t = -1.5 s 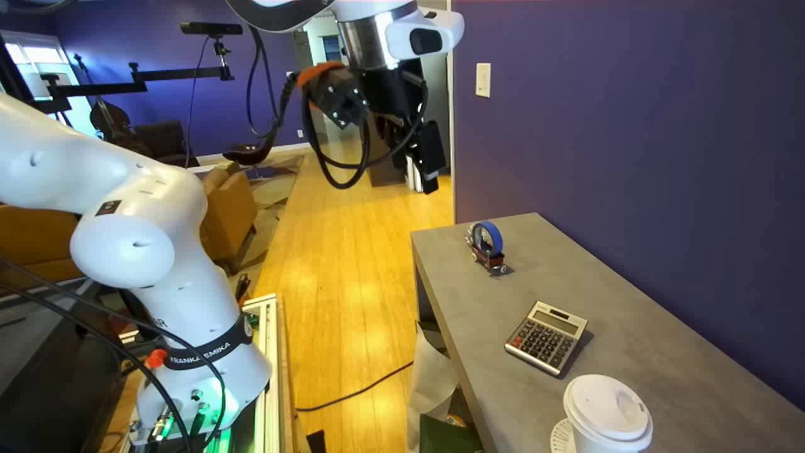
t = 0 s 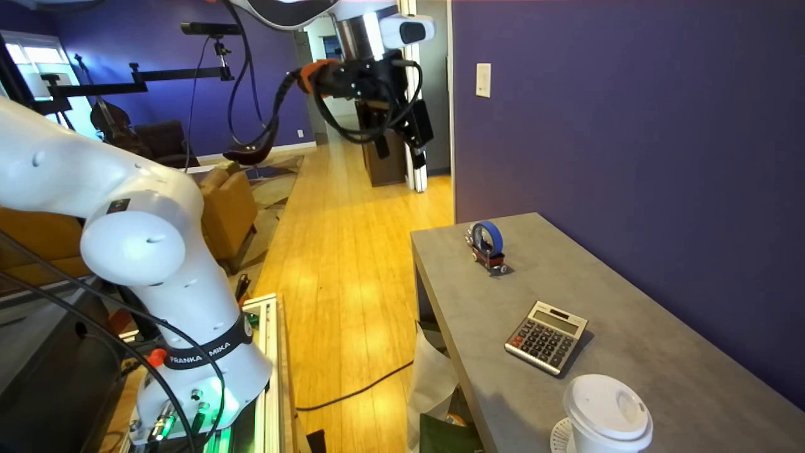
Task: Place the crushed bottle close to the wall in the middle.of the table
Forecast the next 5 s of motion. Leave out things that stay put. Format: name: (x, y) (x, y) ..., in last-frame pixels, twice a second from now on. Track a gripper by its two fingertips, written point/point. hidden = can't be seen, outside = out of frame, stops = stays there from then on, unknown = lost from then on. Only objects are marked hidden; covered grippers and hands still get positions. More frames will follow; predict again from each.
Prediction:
crushed clear plastic bottle: (477, 235) (477, 235) (477, 235) (477, 235) (477, 235) (477, 235) (477, 235) (477, 235) (477, 235) (478, 233) (484, 221)
gripper: (420, 166)/(388, 158) (409, 137)/(374, 143) (444, 150)/(410, 155) (465, 175)/(431, 177) (466, 174)/(432, 176) (459, 182)/(427, 183) (469, 198)/(439, 197) (483, 212)/(453, 210) (486, 221)/(456, 218) (489, 227)/(460, 223) (484, 229)/(470, 227)

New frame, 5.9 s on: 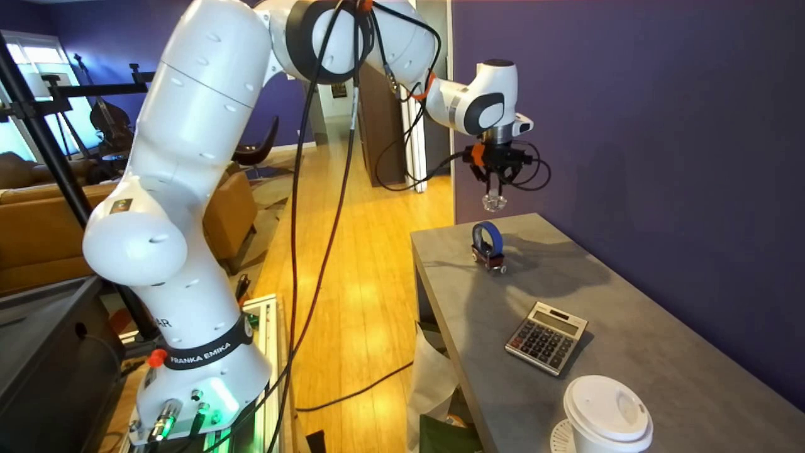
crushed clear plastic bottle: (494, 200) (531, 172) (544, 190) (547, 214) (562, 214) (580, 217) (647, 257) (684, 312) (695, 350) (700, 357) (702, 358)
gripper: (500, 194)/(490, 193) (540, 162)/(529, 161) (552, 181)/(541, 179) (554, 205)/(543, 202) (550, 206)/(540, 204) (591, 204)/(581, 200) (665, 245)/(654, 239) (701, 306)/(690, 297) (709, 349)/(698, 337) (718, 355)/(705, 340) (727, 337)/(692, 308)

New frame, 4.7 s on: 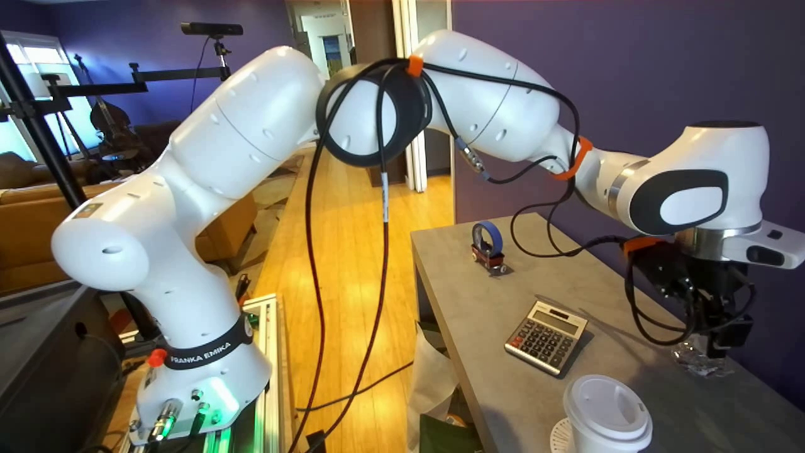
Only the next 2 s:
gripper: (717, 357)/(697, 335) (728, 316)/(684, 290) (718, 279)/(656, 259) (653, 296)/(595, 269) (556, 324)/(508, 287)

